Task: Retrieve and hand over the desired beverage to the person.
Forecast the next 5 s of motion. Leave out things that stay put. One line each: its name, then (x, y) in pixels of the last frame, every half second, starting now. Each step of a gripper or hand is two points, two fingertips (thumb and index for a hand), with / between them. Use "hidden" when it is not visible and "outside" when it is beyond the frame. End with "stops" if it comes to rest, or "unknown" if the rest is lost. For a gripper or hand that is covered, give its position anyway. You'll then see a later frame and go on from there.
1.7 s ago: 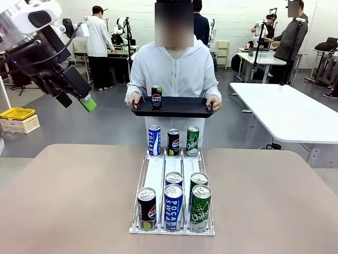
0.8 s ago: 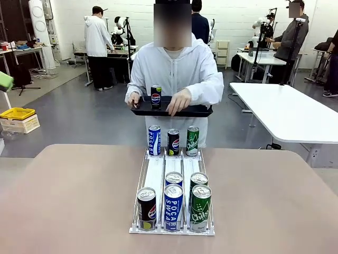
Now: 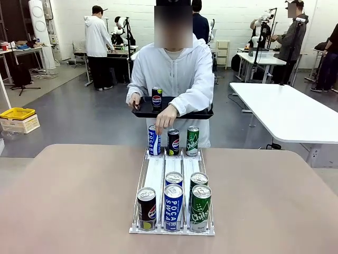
blue Pocari Sweat can: (154, 140) (157, 111) (159, 94) (158, 92) (154, 123) (154, 130) (155, 137) (155, 141) stops
hand on the right: (158, 127)/(157, 134) (161, 96)/(161, 103) (163, 78)/(163, 85) (163, 75)/(162, 82) (154, 106)/(157, 116) (174, 104)/(181, 115) (195, 102)/(205, 113) (207, 100)/(217, 112) (205, 100)/(215, 111) (206, 99)/(215, 111) (210, 99)/(217, 110)
robot's left gripper: outside outside outside outside outside outside outside outside (83, 103)/(73, 108) (162, 137)/(131, 136) (174, 144)/(142, 143)

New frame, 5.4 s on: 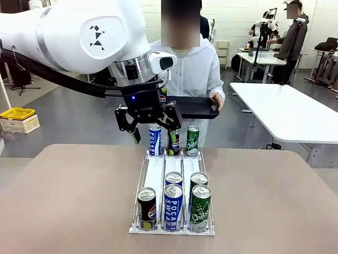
robot's left gripper: (173, 142)/(141, 142) (181, 154)/(148, 153) (189, 168)/(155, 170) (187, 182)/(154, 180) (188, 186)/(156, 184) (189, 190)/(157, 187) (189, 194)/(158, 192) (190, 195)/(159, 192) (189, 195)/(159, 193) (189, 195)/(158, 194) (176, 199)/(171, 198)

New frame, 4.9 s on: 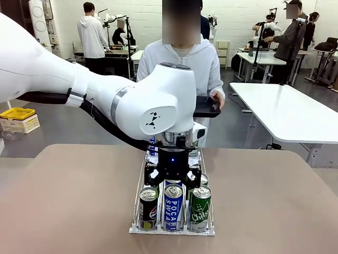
blue Pocari Sweat can: (173, 193) (173, 193) (171, 183) (166, 160) (158, 124) (156, 121) (157, 123) (157, 123) (157, 123) (157, 123) (167, 122)
black serving tray: (180, 106) (180, 107) (180, 107) (180, 106) (178, 105) (175, 105) (170, 114) (169, 126) (168, 129) (167, 132) (167, 133)
black Pepsi can: hidden hidden hidden hidden (163, 96) (158, 95) (151, 103) (147, 117) (145, 120) (144, 122) (145, 123)
hand on the left: outside outside outside (140, 99)/(139, 106) (137, 98)/(136, 105) (133, 98)/(133, 105) (124, 103)/(124, 114) (117, 115)/(119, 128) (116, 118)/(117, 130) (114, 120)/(115, 132) (115, 120)/(116, 133)
hand on the right: (212, 95)/(220, 108) (213, 95)/(221, 108) (213, 95)/(221, 108) (214, 94)/(221, 108) (214, 93)/(221, 106) (216, 92)/(217, 107) (217, 98)/(219, 117) (216, 110)/(221, 130) (216, 112)/(220, 134) (216, 114)/(220, 137) (217, 115)/(221, 138)
robot's left gripper: (179, 199)/(167, 198) (175, 198)/(174, 198) (184, 197)/(165, 196) (183, 154)/(159, 152) (171, 108)/(147, 107) (168, 106)/(145, 105) (168, 107)/(145, 105) (168, 107)/(145, 105) (168, 107)/(145, 105) (168, 107)/(145, 106) (182, 101)/(162, 99)

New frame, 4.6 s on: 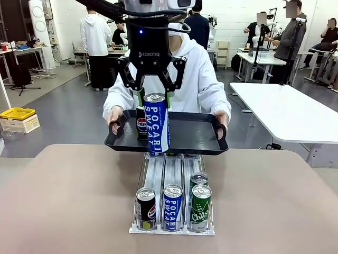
blue Pocari Sweat can: (157, 123) (169, 121) (182, 119) (194, 117) (193, 122) (193, 124) (194, 124) (193, 122) (195, 102) (202, 95) (216, 90)
black serving tray: (166, 132) (168, 133) (169, 134) (170, 134) (170, 134) (170, 134) (170, 133) (170, 131) (173, 111) (182, 104) (198, 101)
black Pepsi can: (144, 123) (145, 123) (146, 122) (147, 122) (148, 122) (148, 122) (148, 121) (148, 119) (153, 101) (164, 95) (184, 93)
hand on the left: (114, 121)/(115, 133) (115, 120)/(116, 133) (117, 120)/(118, 133) (119, 120)/(119, 133) (119, 120)/(119, 133) (119, 119)/(119, 133) (120, 119)/(120, 132) (120, 116)/(120, 130) (126, 100)/(127, 112) (138, 96)/(137, 106) (159, 96)/(158, 104)
hand on the right: (217, 115)/(220, 138) (217, 115)/(221, 138) (218, 116)/(223, 139) (219, 116)/(225, 140) (217, 117)/(224, 140) (215, 117)/(224, 140) (214, 117)/(223, 140) (214, 114)/(223, 137) (213, 98)/(221, 116) (213, 92)/(222, 106) (216, 88)/(224, 98)
robot's left gripper: (169, 107)/(146, 105) (184, 100)/(165, 98) (199, 94)/(181, 92) (205, 106)/(188, 105) (202, 111)/(186, 109) (205, 113)/(184, 111) (208, 110)/(183, 109) (209, 108)/(182, 107) (208, 67)/(177, 65) (156, 59)/(130, 55) (77, 125)/(58, 119)

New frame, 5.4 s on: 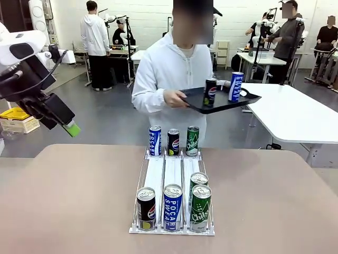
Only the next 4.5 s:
blue Pocari Sweat can: (236, 87) (257, 84) (262, 84) (275, 89) (286, 97) (293, 101) stops
black serving tray: (218, 99) (241, 96) (254, 95) (273, 102) (288, 109) (294, 114) stops
black Pepsi can: (210, 92) (242, 91) (260, 91) (283, 97) (297, 106) (303, 111) stops
hand on the left: (186, 96)/(188, 105) (223, 95)/(226, 105) (250, 98)/(253, 104) (283, 108)/(285, 112) (301, 118)/(303, 122) (310, 124)/(313, 128) (311, 125)/(314, 129) stops
hand on the right: (221, 83)/(228, 90) (236, 80)/(240, 85) (239, 80)/(247, 85) (252, 87)/(258, 91) (263, 94)/(268, 98) (269, 98)/(275, 102) (271, 100)/(276, 104) stops
robot's left gripper: (76, 134)/(55, 128) (78, 132)/(57, 126) (78, 132)/(57, 126) (51, 117)/(41, 111) outside outside stops

